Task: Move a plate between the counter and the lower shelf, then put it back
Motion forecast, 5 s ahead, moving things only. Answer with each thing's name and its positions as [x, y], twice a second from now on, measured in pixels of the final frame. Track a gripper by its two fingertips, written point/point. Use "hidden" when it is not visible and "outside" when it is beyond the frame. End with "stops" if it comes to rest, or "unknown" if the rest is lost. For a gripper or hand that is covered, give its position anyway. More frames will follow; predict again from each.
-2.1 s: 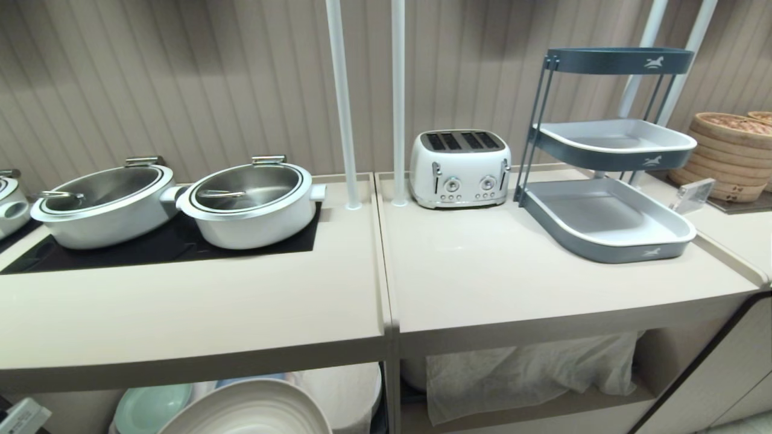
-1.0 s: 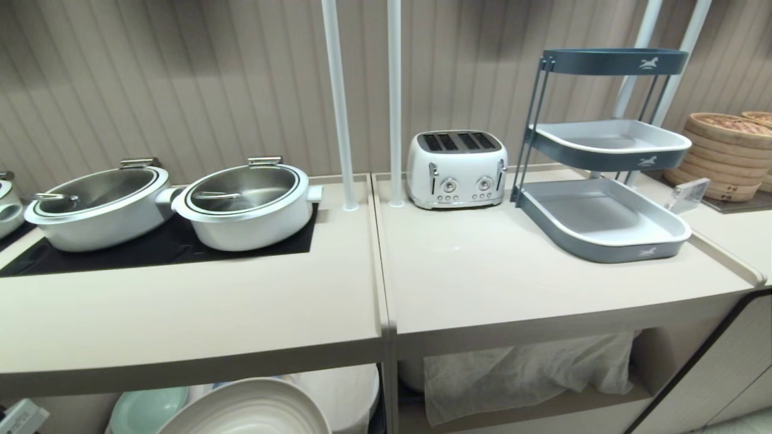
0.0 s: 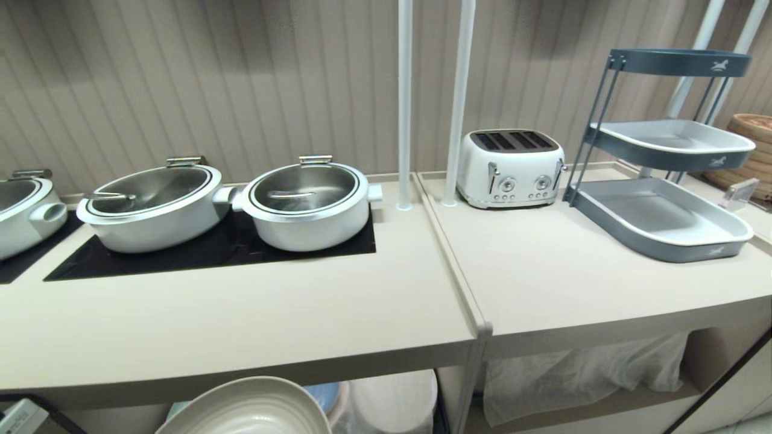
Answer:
cream plate: [238, 433] [238, 433] [238, 433] [238, 433] [238, 433] [238, 433] [233, 433] [224, 433] [216, 433] [225, 419] [246, 364]
robot's left gripper: outside outside outside outside outside outside outside outside outside outside [176, 398]/[180, 395]

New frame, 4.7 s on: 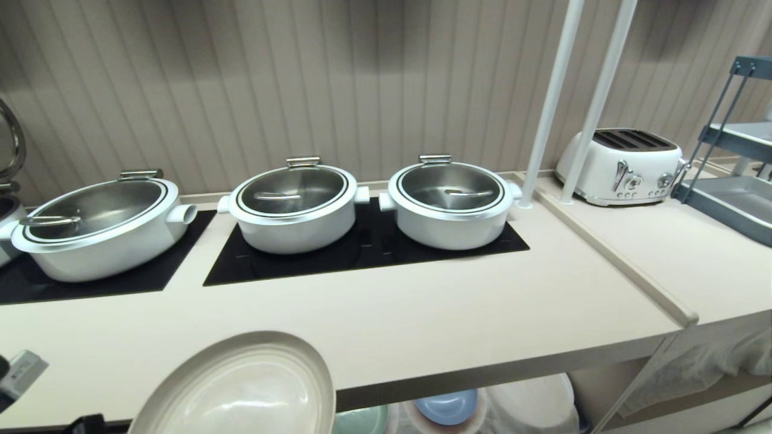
cream plate: [232, 411] [253, 341] [260, 330] [266, 324] [271, 320] stops
robot's left gripper: outside [185, 374]/[189, 370] [200, 357]/[203, 354] [217, 349]/[219, 346] [223, 349]/[225, 346] [227, 352]/[229, 349] [228, 347]/[231, 344] [227, 351]/[234, 343] [213, 363]/[244, 329] [202, 359]/[242, 313] [185, 358]/[229, 307]

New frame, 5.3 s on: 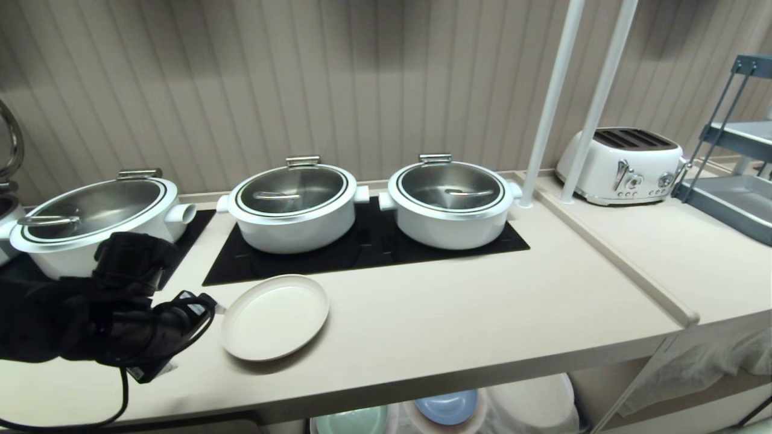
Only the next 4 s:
robot's left gripper: [176, 366]/[223, 314] [182, 357]/[191, 347] [169, 333]/[170, 332] [127, 350]/[129, 349] [78, 433]/[81, 433] outside outside stops

